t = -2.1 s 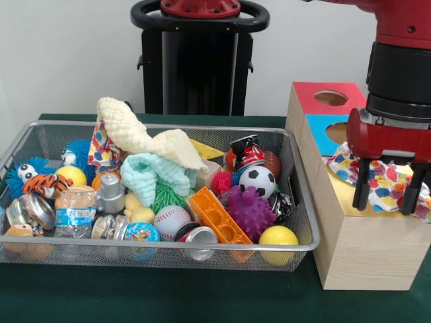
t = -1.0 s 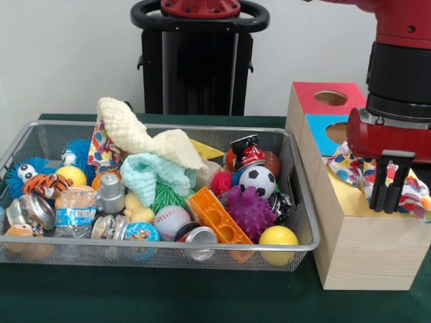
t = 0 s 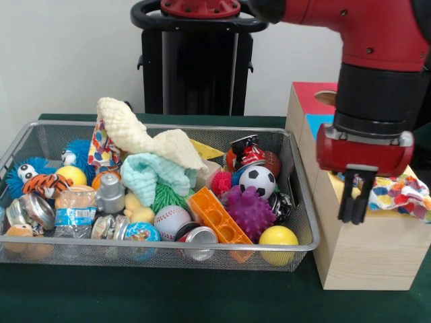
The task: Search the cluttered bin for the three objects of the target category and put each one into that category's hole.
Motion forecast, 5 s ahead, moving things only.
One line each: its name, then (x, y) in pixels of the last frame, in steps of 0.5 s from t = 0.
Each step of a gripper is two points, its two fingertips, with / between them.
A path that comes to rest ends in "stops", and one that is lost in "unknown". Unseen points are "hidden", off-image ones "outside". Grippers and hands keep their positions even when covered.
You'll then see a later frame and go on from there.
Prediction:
gripper: (350, 220)/(350, 220) (338, 223)/(338, 223) (347, 216)/(347, 216) (361, 209)/(361, 209) (358, 211)/(358, 211) (380, 208)/(380, 208) (402, 202)/(402, 202) (405, 200)/(405, 200) stops

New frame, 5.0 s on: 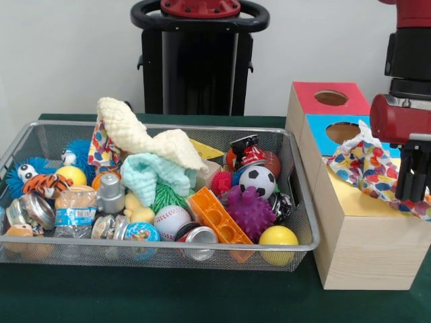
gripper: (405, 199)/(405, 199) (401, 200)/(401, 200) (386, 200)/(386, 200) (354, 189)/(354, 189) (332, 181)/(332, 181) (333, 179)/(333, 179) (340, 178)/(340, 178) (350, 177)/(350, 177) (351, 178)/(351, 178) (353, 179)/(353, 179) (354, 180)/(354, 180)

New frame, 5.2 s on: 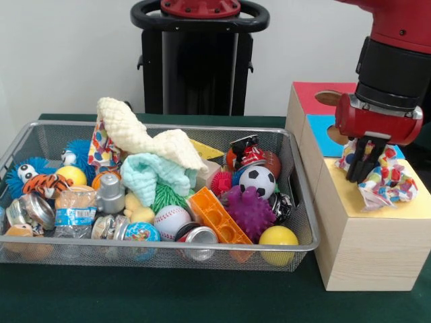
gripper: (354, 180)/(354, 180) (355, 182)/(355, 182) (356, 182)/(356, 182) (356, 182)/(356, 182) (357, 182)/(357, 182) (371, 178)/(371, 178) (377, 180)/(377, 180) (363, 216)/(363, 216) (367, 229)/(367, 229) (361, 220)/(361, 220) (370, 171)/(370, 171)

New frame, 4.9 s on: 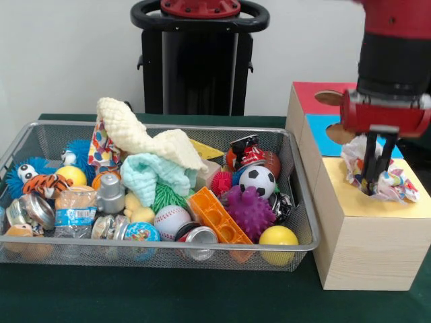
gripper: (368, 182)/(368, 182) (378, 133)/(378, 133) (384, 126)/(384, 126) (386, 153)/(386, 153) (392, 156)/(392, 156) (413, 151)/(413, 151) (420, 164)/(420, 164) (387, 196)/(387, 196) (377, 205)/(377, 205) (393, 190)/(393, 190) (391, 190)/(391, 190)

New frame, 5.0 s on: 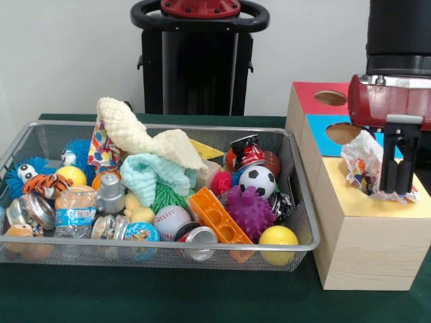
colorful polka-dot cloth: (376, 169) (375, 170) (374, 170) (375, 174) (374, 176) (374, 175) (374, 175) (378, 178) (378, 186) (378, 188) (374, 177)
gripper: (393, 189)/(393, 189) (394, 197)/(394, 197) (406, 200)/(406, 200) (374, 198)/(374, 198) (360, 192)/(360, 192) (361, 190)/(361, 190) (363, 185)/(363, 185) (366, 189)/(366, 189) (364, 209)/(364, 209) (364, 217)/(364, 217) (359, 199)/(359, 199)

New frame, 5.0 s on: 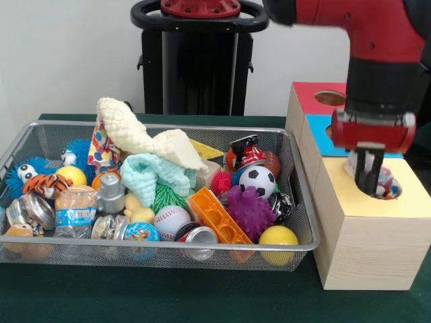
gripper: (361, 185)/(361, 185) (388, 121)/(388, 121) (382, 123)/(382, 123) (360, 150)/(360, 150) (349, 152)/(349, 152) (340, 150)/(340, 150) (341, 152)/(341, 152) (344, 153)/(344, 153) (367, 162)/(367, 162) (401, 184)/(401, 184) (413, 220)/(413, 220)

